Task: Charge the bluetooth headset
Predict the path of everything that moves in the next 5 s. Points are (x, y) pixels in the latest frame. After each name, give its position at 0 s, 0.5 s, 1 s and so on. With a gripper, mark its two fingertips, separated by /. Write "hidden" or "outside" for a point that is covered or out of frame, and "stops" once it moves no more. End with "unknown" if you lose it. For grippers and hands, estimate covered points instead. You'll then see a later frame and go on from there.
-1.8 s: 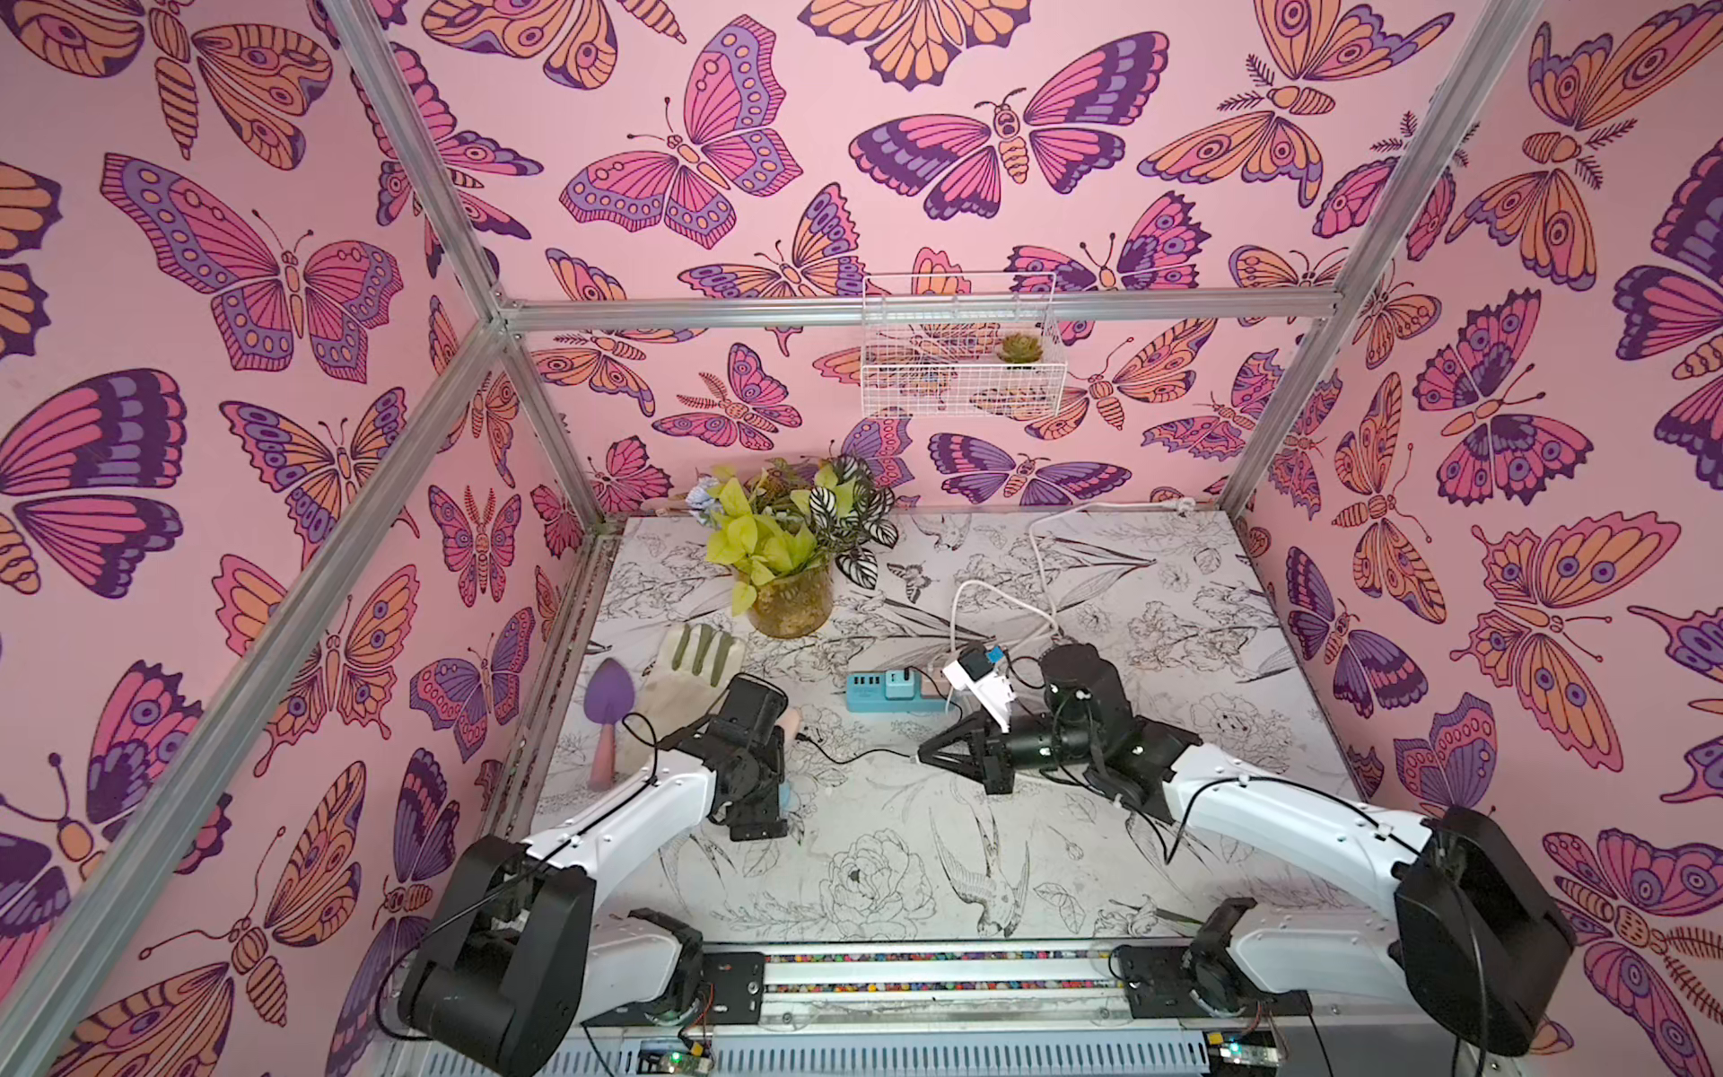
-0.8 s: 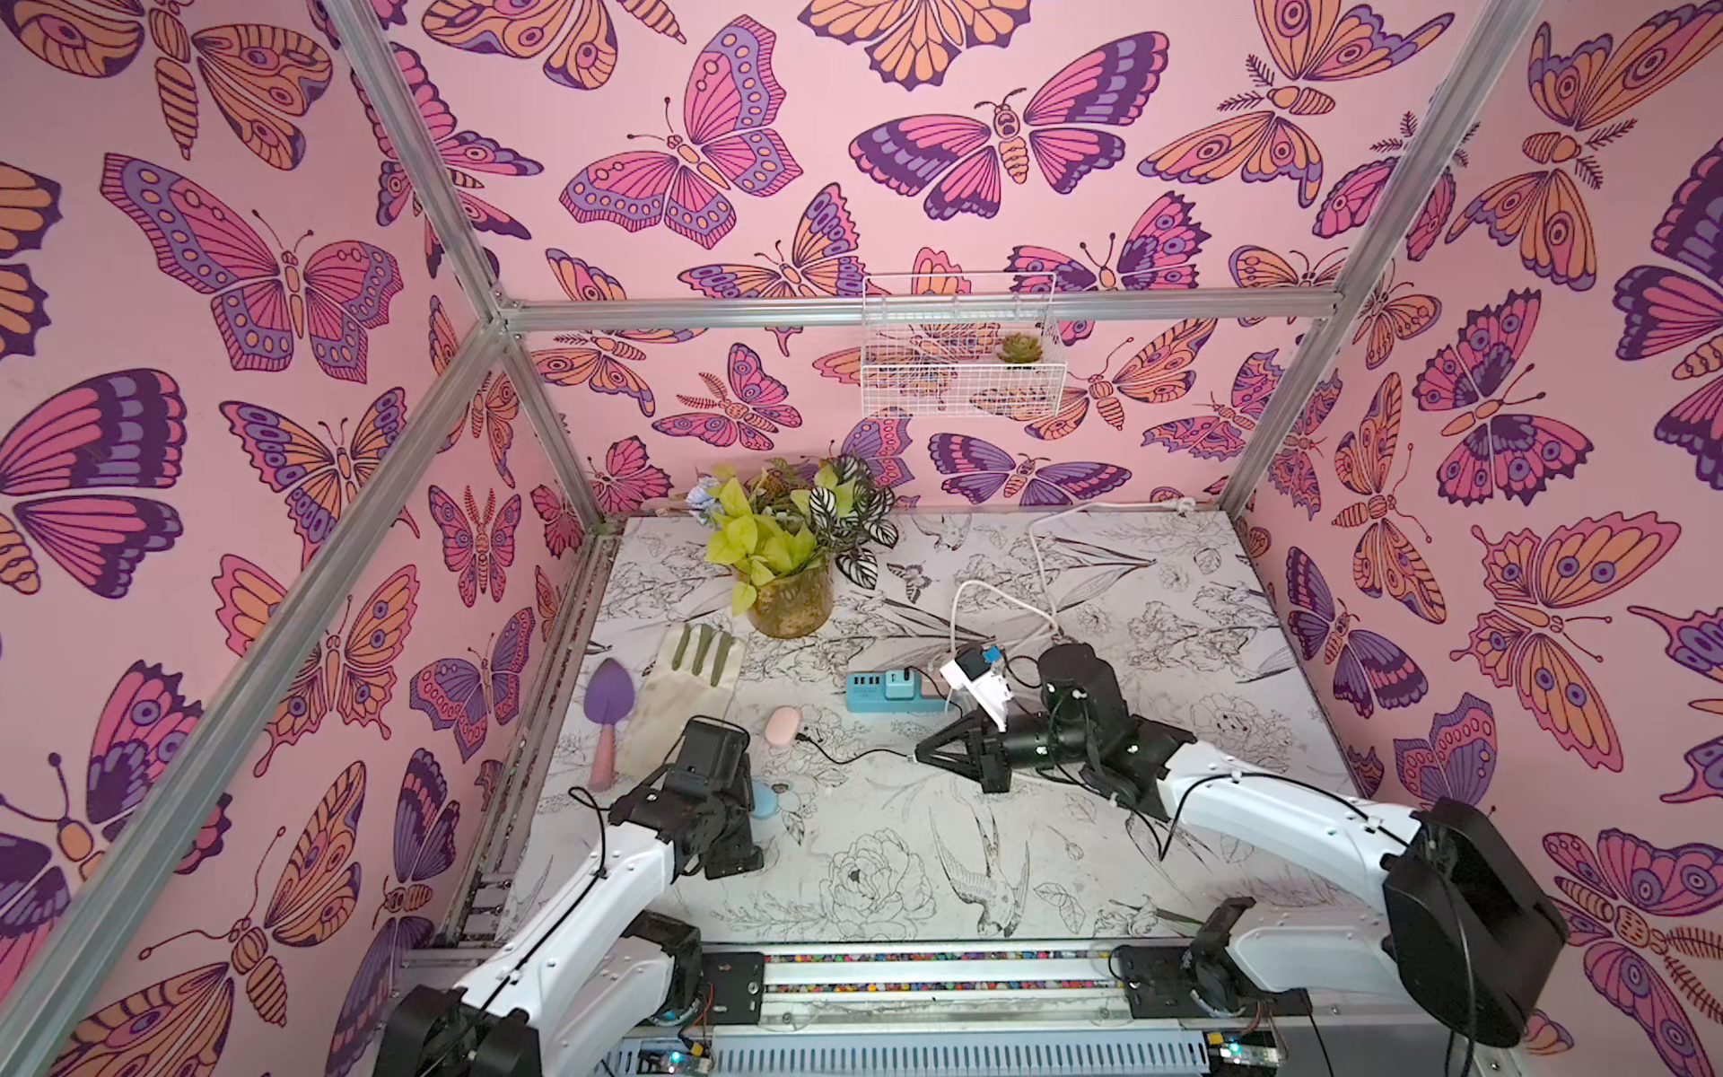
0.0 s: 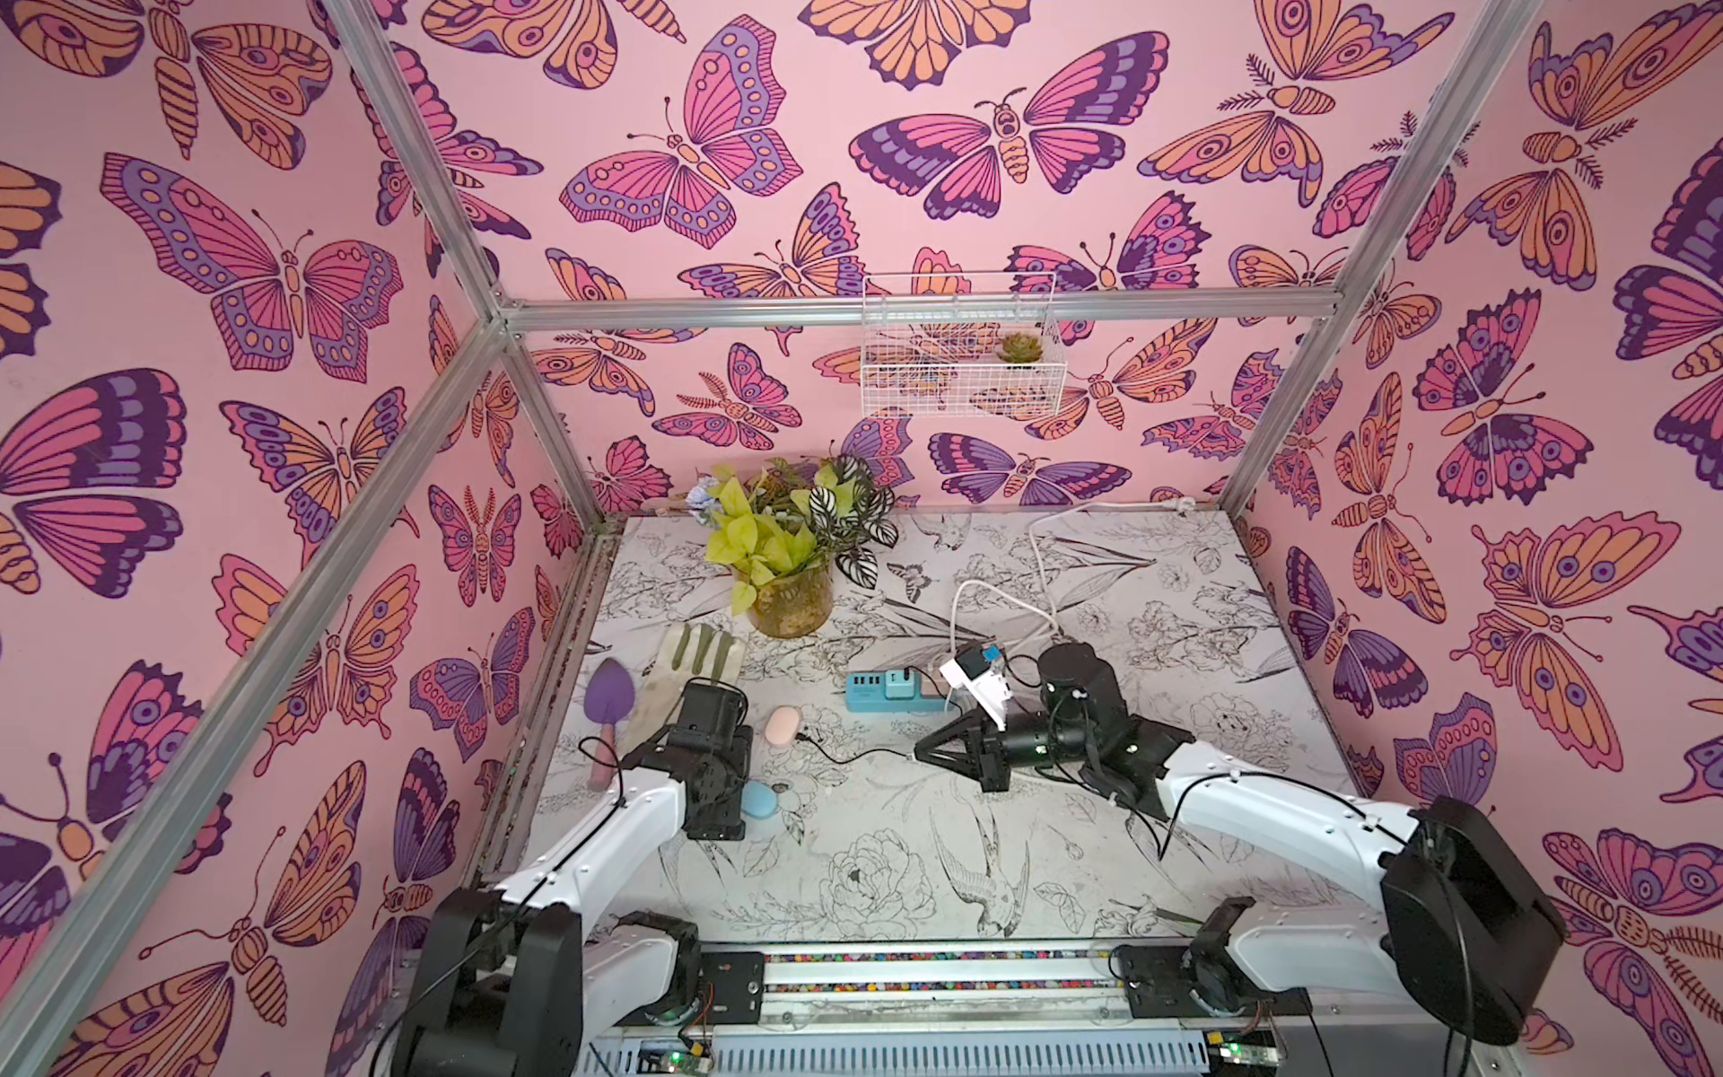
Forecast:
blue earbud case: (759, 800) (769, 786) (777, 782) (778, 787) (780, 784) (792, 750) (819, 717) (867, 687) stops
robot's left gripper: (733, 817)/(739, 749) (751, 769)/(766, 704) (753, 810)/(784, 743) (759, 823)/(791, 758) (769, 806)/(792, 760) (777, 785)/(797, 745) (817, 723)/(830, 683) (869, 703)/(875, 662) stops
robot's right gripper: (917, 753)/(917, 751) (919, 754)/(920, 752) (917, 757)/(918, 755) (919, 754)/(920, 752) (919, 753)/(920, 751) (920, 751)/(921, 749) (888, 739)/(890, 737) (888, 694)/(890, 693) (899, 694)/(901, 692) stops

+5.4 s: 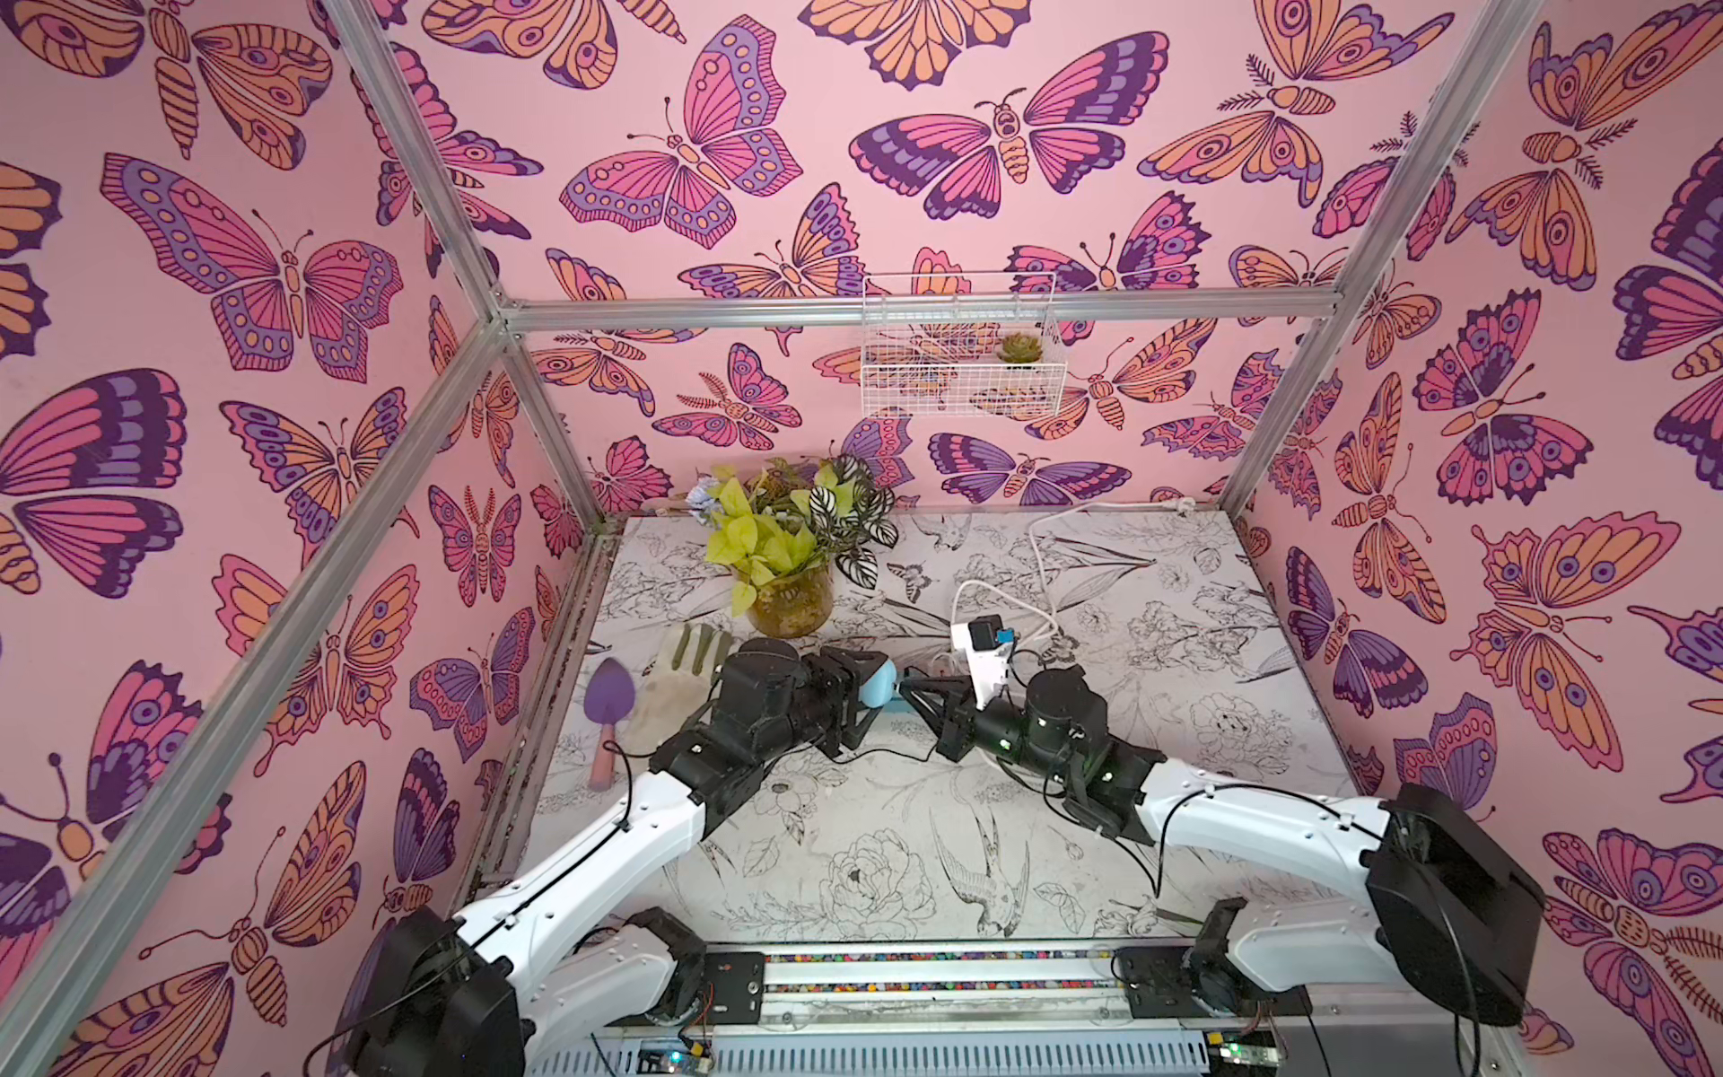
blue earbud case: (878, 684) (883, 676) (885, 663) (887, 651) (888, 638) (885, 642) (844, 725) (802, 801) (790, 822) stops
robot's left gripper: (881, 700)/(885, 659) (885, 694)/(888, 653) (892, 688)/(895, 647) (900, 677)/(904, 637) (899, 657)/(902, 618) (893, 658)/(898, 619) (844, 734)/(856, 693) (793, 834)/(810, 790) (781, 849)/(804, 805) (768, 809)/(811, 746) (698, 721)/(763, 684)
robot's right gripper: (902, 686)/(904, 685) (907, 680)/(909, 678) (911, 672)/(914, 671) (912, 664)/(914, 662) (907, 640)/(910, 639) (904, 641)/(908, 640) (927, 697)/(946, 682) (947, 727)/(968, 712) (947, 729)/(968, 712) (966, 726)/(1017, 701) (1088, 648)/(1156, 660)

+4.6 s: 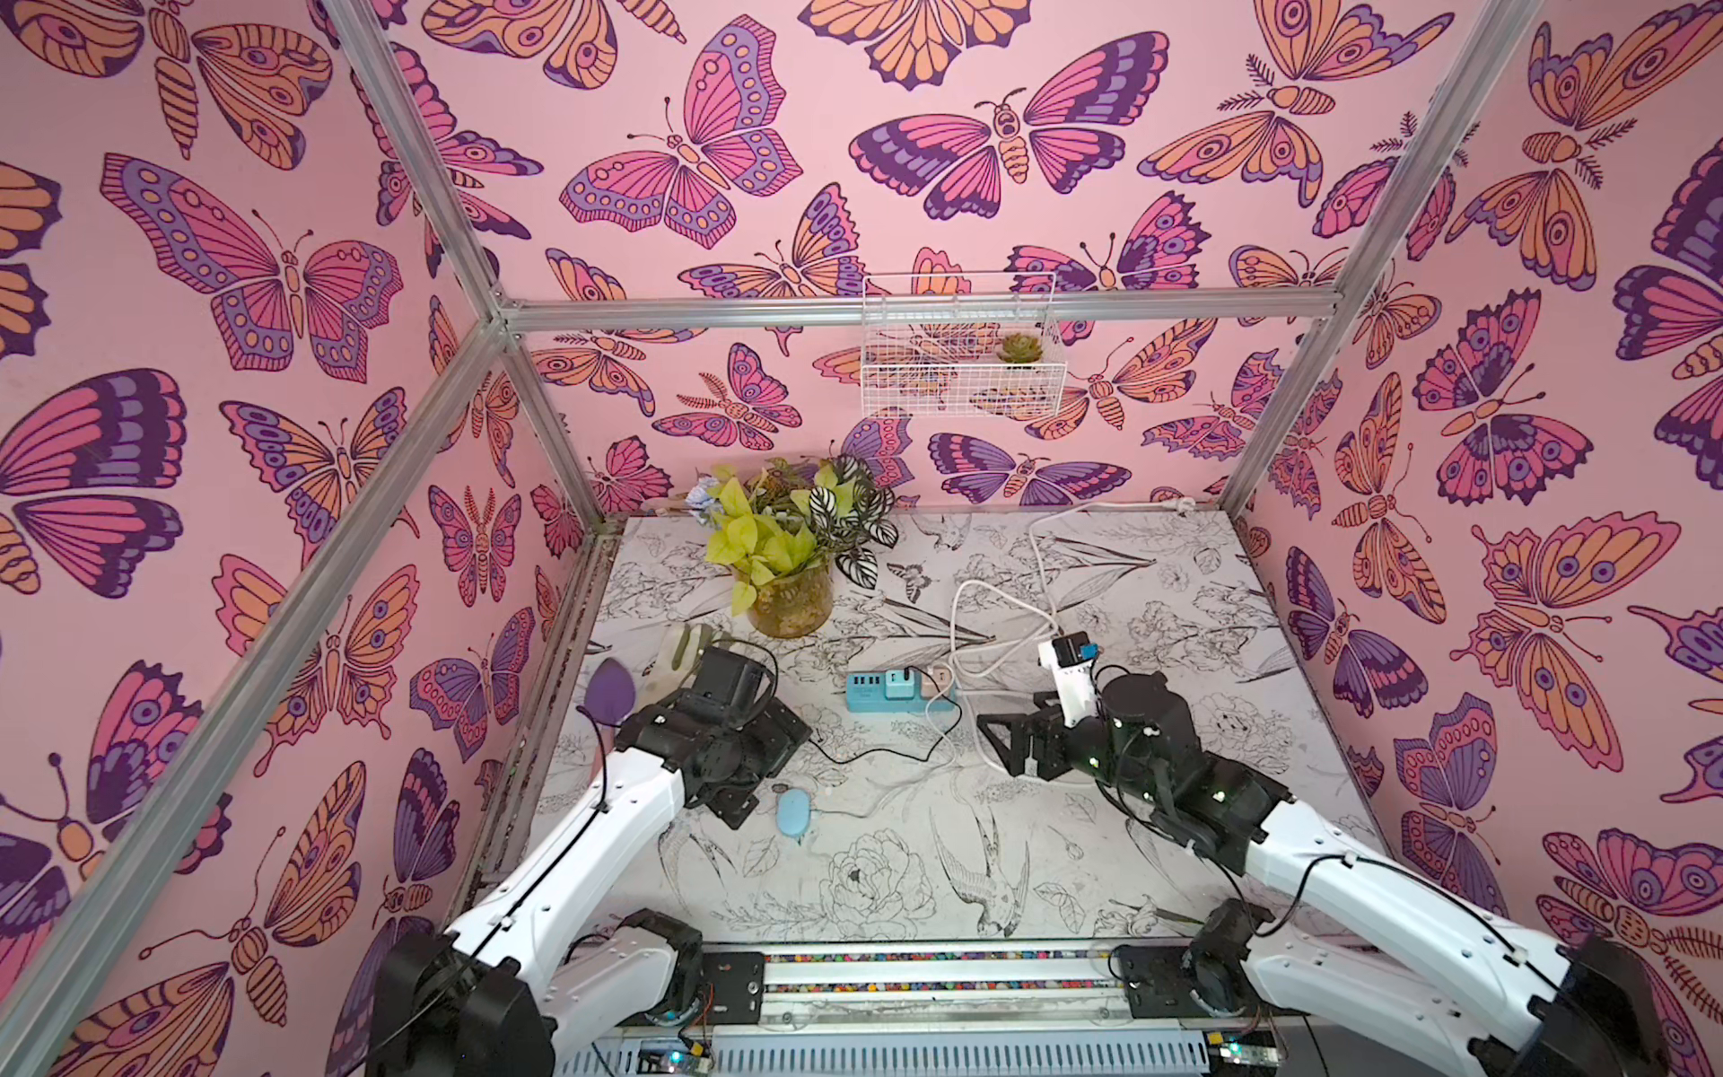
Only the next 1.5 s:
robot's left gripper: (757, 798)/(803, 737) (685, 698)/(753, 670) (642, 703)/(706, 686) (663, 670)/(729, 662)
robot's right gripper: (980, 719)/(1033, 698) (1126, 644)/(1197, 664) (1167, 670)/(1242, 688) (1126, 658)/(1195, 666)

